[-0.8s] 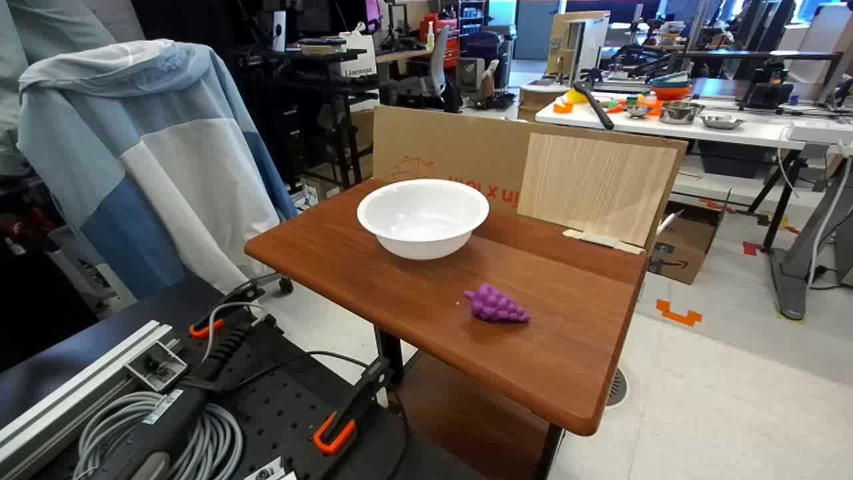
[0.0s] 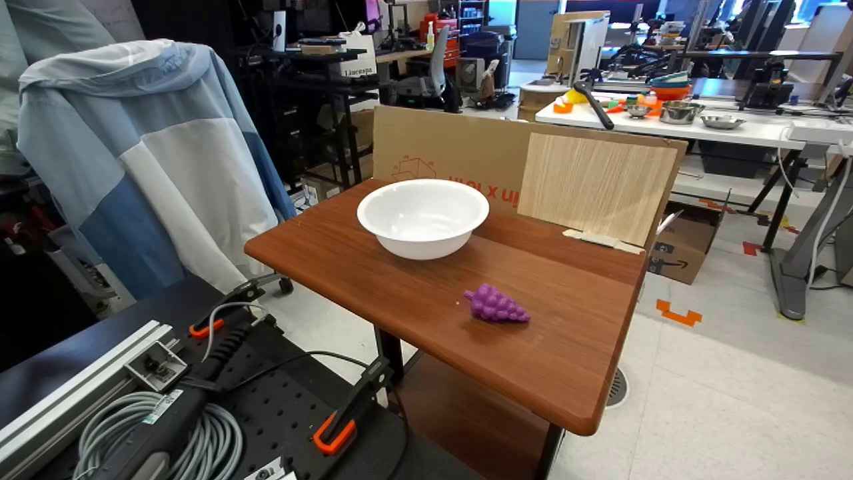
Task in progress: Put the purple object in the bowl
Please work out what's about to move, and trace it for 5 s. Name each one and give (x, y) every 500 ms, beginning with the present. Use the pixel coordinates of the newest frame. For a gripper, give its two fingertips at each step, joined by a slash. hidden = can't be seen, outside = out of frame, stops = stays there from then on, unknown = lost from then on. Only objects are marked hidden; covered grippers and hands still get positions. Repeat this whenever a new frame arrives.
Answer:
gripper: outside outside outside (399, 117)/(338, 59) (422, 140)/(376, 78) (447, 142)/(428, 83) (529, 244)/(528, 179) (540, 261)/(553, 209) (435, 226)/(462, 200) (435, 238)/(465, 213) (498, 256)/(514, 218)

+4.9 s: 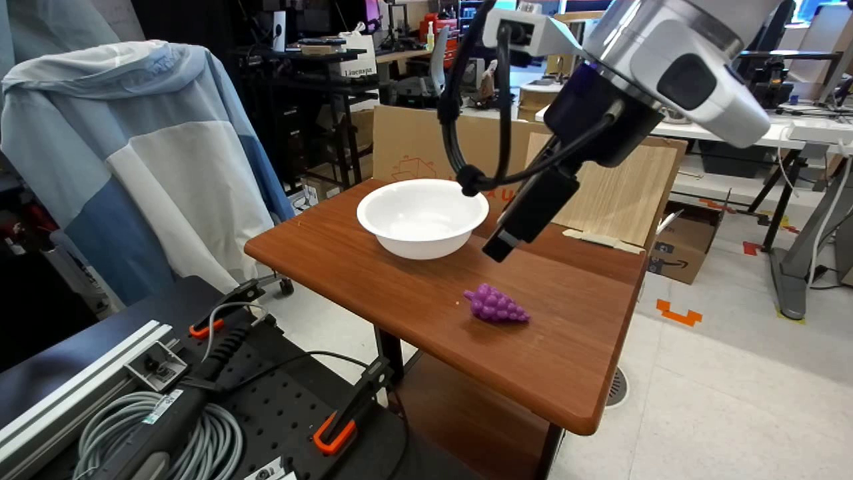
purple toy grapes: (496, 305) (496, 305) (496, 305) (496, 305) (496, 305) (496, 305) (497, 308) (493, 304) (464, 249) (435, 194) (405, 163)
office chair draped with blue and white jacket: (148, 180) (148, 180) (148, 180) (149, 180) (149, 180) (149, 180) (149, 180) (151, 180) (157, 178) (164, 176) (165, 175)
gripper: (491, 257)/(508, 222) (509, 250)/(527, 207) (500, 269)/(521, 226) (491, 294)/(517, 250) (490, 299)/(515, 256) (499, 331)/(520, 293) (469, 332)/(485, 301) (475, 334)/(485, 315) (473, 311)/(481, 289) (420, 235)/(424, 214) (391, 170)/(392, 147)

